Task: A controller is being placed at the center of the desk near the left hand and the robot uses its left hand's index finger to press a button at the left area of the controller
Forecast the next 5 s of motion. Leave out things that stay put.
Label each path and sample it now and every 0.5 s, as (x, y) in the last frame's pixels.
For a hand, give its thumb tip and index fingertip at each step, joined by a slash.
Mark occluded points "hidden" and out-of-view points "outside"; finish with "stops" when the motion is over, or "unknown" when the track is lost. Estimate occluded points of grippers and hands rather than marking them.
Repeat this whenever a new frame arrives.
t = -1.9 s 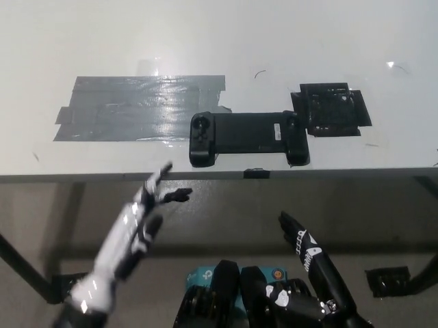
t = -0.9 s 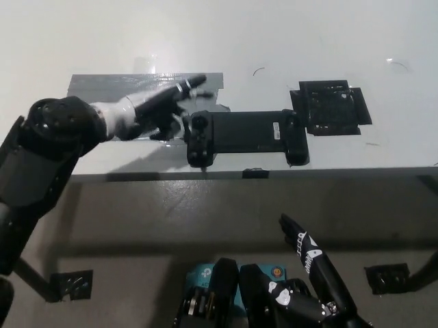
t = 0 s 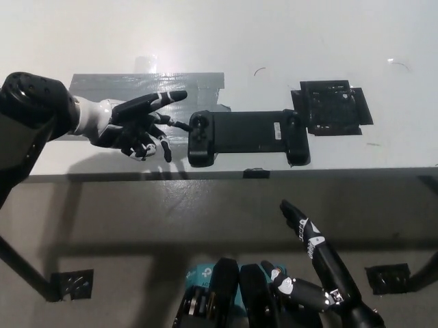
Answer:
left robot hand: (185, 94)/(191, 130) (191, 91)/(196, 128) (191, 83)/(198, 121) (191, 94)/(196, 130) (190, 100)/(194, 136) (191, 99)/(194, 135) (199, 100)/(201, 134) (203, 100)/(204, 134) (200, 99)/(202, 133) (210, 107)/(212, 144) (219, 130)/(220, 167)
right robot hand: (264, 262)/(284, 202) (264, 260)/(283, 199) (264, 254)/(281, 194) (265, 249)/(279, 191) (267, 243)/(278, 188) (267, 241)/(277, 187) (266, 241)/(277, 187) stops

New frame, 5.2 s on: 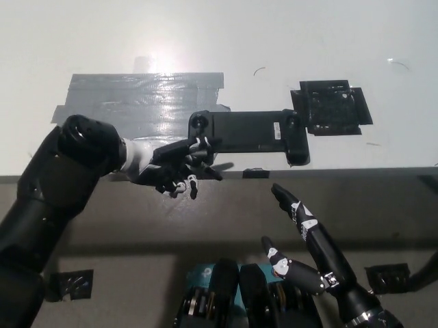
left robot hand: (220, 141)/(221, 178) (204, 99)/(208, 132) (198, 78)/(203, 113) (197, 96)/(198, 131) (201, 99)/(200, 131) (211, 113)/(202, 133) (217, 126)/(204, 134) (205, 101)/(209, 120) (185, 111)/(216, 120) (194, 264)/(227, 240) (203, 256)/(206, 238)
right robot hand: (264, 238)/(274, 184) (264, 238)/(274, 184) (264, 238)/(274, 184) (264, 238)/(274, 184) (264, 238)/(274, 184) (264, 237)/(274, 183) (264, 235)/(273, 182) (263, 234)/(272, 181) (261, 242)/(272, 185) (246, 279)/(272, 195) (248, 287)/(273, 206)

